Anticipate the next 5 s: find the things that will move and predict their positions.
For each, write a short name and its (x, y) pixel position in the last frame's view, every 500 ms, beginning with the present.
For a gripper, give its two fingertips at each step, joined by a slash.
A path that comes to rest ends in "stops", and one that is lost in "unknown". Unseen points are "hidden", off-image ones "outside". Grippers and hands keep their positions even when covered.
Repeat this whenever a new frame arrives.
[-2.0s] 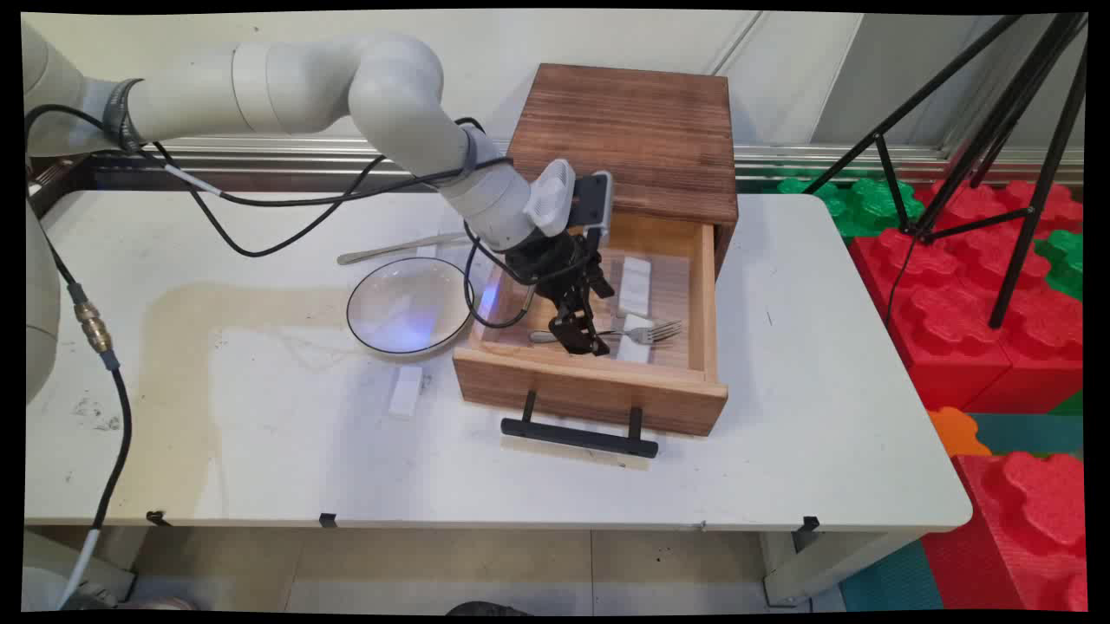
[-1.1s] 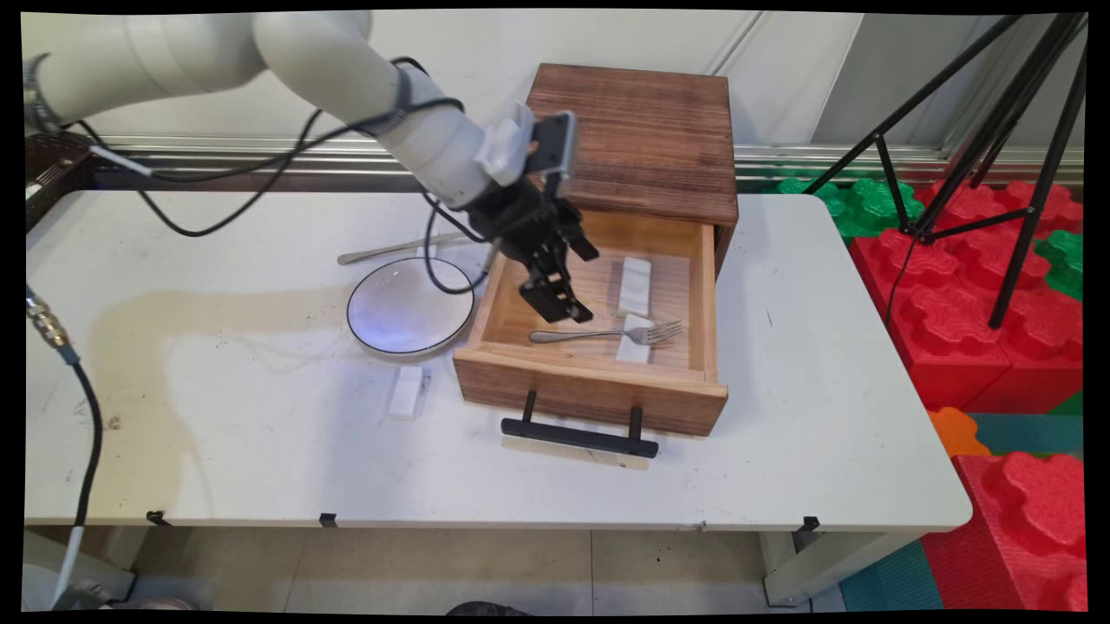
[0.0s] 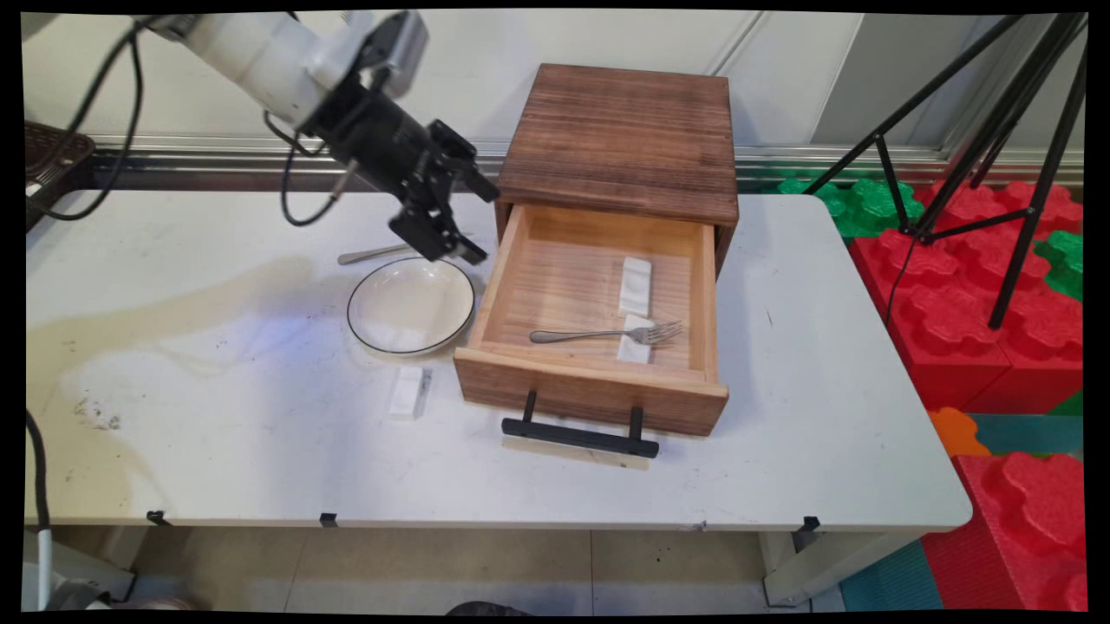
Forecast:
black robot gripper: (480, 258)/(494, 196) (447, 239)/(462, 177) (418, 231)/(432, 173) (386, 236)/(394, 181) (366, 245)/(371, 193) (369, 248)/(372, 198) (371, 251)/(372, 203) (377, 254)/(377, 207) (388, 259)/(387, 217) (396, 249)/(397, 234) (397, 245)/(400, 237)

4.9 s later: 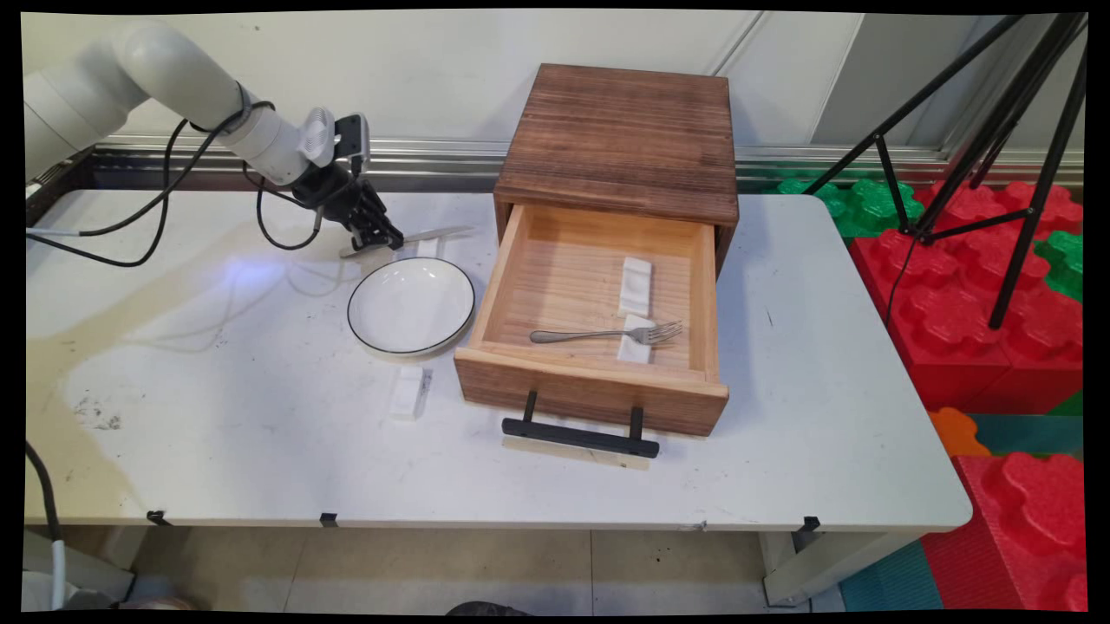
silver table knife: (404, 241) (403, 233) (392, 217) (420, 193) (449, 169) (497, 182) (554, 208) (587, 229) (611, 248) (619, 261) (615, 271)
black robot gripper: (397, 246)/(401, 237) (395, 240)/(398, 231) (383, 222)/(387, 213) (409, 200)/(413, 191) (434, 179)/(440, 169) (481, 192)/(488, 182) (538, 218)/(545, 207) (573, 238)/(579, 227) (600, 255)/(604, 245) (607, 268)/(610, 258) (603, 276)/(606, 266)

